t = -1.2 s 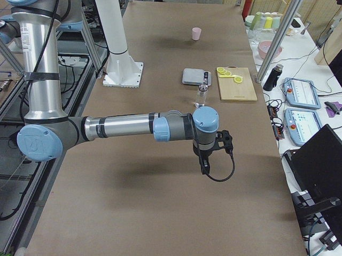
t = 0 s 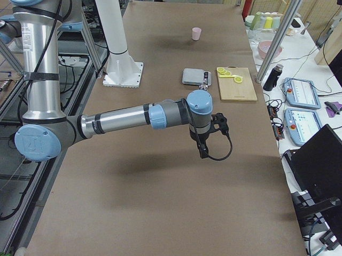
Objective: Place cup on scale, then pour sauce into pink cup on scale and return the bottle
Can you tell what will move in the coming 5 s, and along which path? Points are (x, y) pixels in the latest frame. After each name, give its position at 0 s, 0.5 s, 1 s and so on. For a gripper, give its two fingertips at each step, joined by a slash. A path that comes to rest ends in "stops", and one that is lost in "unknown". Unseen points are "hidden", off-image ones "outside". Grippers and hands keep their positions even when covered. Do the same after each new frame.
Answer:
robot's left gripper: outside (204, 6)/(204, 9) (206, 15)/(204, 19) (204, 21)/(203, 25) (204, 22)/(201, 27) (203, 23)/(201, 27) (204, 24)/(201, 28) (203, 24)/(200, 29) (202, 26)/(199, 30) stops
robot's right gripper: (197, 138)/(203, 156) (191, 126)/(200, 141) (191, 120)/(202, 132) (193, 112)/(205, 121) (193, 105)/(205, 114) (190, 104)/(202, 112) (189, 100)/(201, 108) (188, 100)/(199, 107) (187, 97)/(198, 104) (189, 96)/(200, 103) (191, 94)/(202, 101)

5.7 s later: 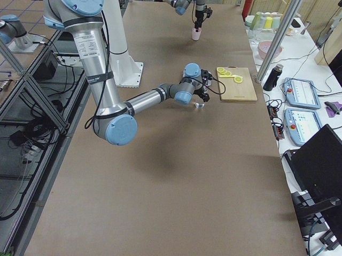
clear glass sauce bottle: (201, 97) (201, 97) (201, 97) (201, 97) (202, 96) (202, 96) (203, 94) (206, 89) (209, 85) (210, 82) (211, 81)
robot's left gripper: (200, 29)/(197, 33) (200, 29)/(197, 33) (200, 30)/(197, 34) (199, 31)/(197, 35) (198, 34)/(198, 34) (198, 34)/(198, 34) (201, 33)/(201, 33) (202, 36)/(202, 36) (196, 48)/(196, 48) (192, 59)/(191, 59) (194, 65)/(194, 65)
robot's right gripper: (194, 94)/(205, 101) (196, 92)/(206, 99) (197, 91)/(207, 98) (197, 92)/(208, 98) (199, 93)/(206, 98) (199, 94)/(206, 99) (201, 90)/(208, 95) (203, 85)/(210, 91) (206, 81)/(213, 86) (207, 78)/(214, 81) (208, 75)/(216, 79)

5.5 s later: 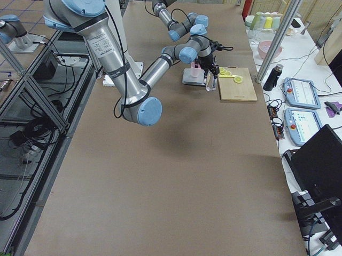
robot's left gripper: (197, 68)/(197, 68) (197, 68)/(197, 69) (199, 64)/(197, 69) (200, 55)/(198, 59) (205, 43)/(203, 46) (207, 35)/(206, 39) (207, 29)/(205, 33) (208, 20)/(206, 24) (206, 16)/(204, 20) (204, 12)/(202, 16) (203, 3)/(202, 6)
robot's right gripper: (209, 75)/(216, 78) (209, 75)/(216, 78) (209, 75)/(216, 78) (210, 77)/(217, 79) (209, 75)/(216, 76) (207, 74)/(214, 74) (207, 74)/(214, 73) (205, 73)/(212, 71) stops

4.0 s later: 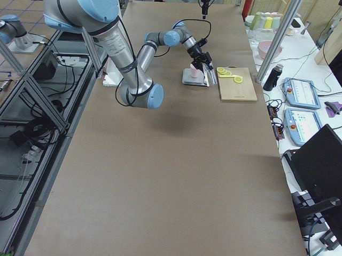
robot's left gripper: (206, 16)/(204, 20) (204, 12)/(202, 16) (203, 3)/(202, 6) outside/(202, 1) stops

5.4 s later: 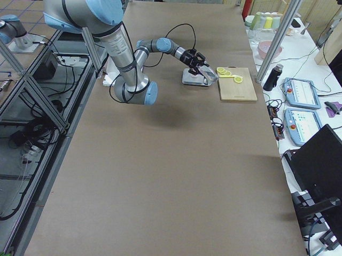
clear glass sauce bottle: (208, 73) (208, 73) (209, 72) (209, 70) (209, 69) (211, 67) (214, 66) (215, 65) (217, 64) (213, 66) (209, 69)
robot's right gripper: (205, 75)/(209, 67) (205, 75)/(209, 67) (205, 75)/(209, 67) (205, 74)/(209, 65) (206, 71)/(210, 63) (207, 70)/(211, 61) (210, 69)/(213, 60) (212, 68)/(215, 59) (213, 67)/(216, 57) (212, 66)/(215, 57) (207, 70)/(210, 63)

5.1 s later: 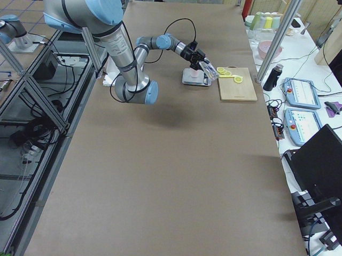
clear glass sauce bottle: (208, 69) (216, 76) (223, 82) (225, 95) (226, 107) (224, 117) (221, 121) (218, 126) (214, 131) stops
robot's left gripper: outside/(201, 1) outside/(202, 0) outside outside outside stops
robot's right gripper: (206, 71)/(209, 64) (209, 71)/(214, 68) (220, 78)/(226, 79) (226, 87)/(231, 91) (226, 101)/(231, 107) (223, 111)/(227, 118) (219, 116)/(223, 124) (216, 120)/(220, 129) (213, 125)/(217, 133) stops

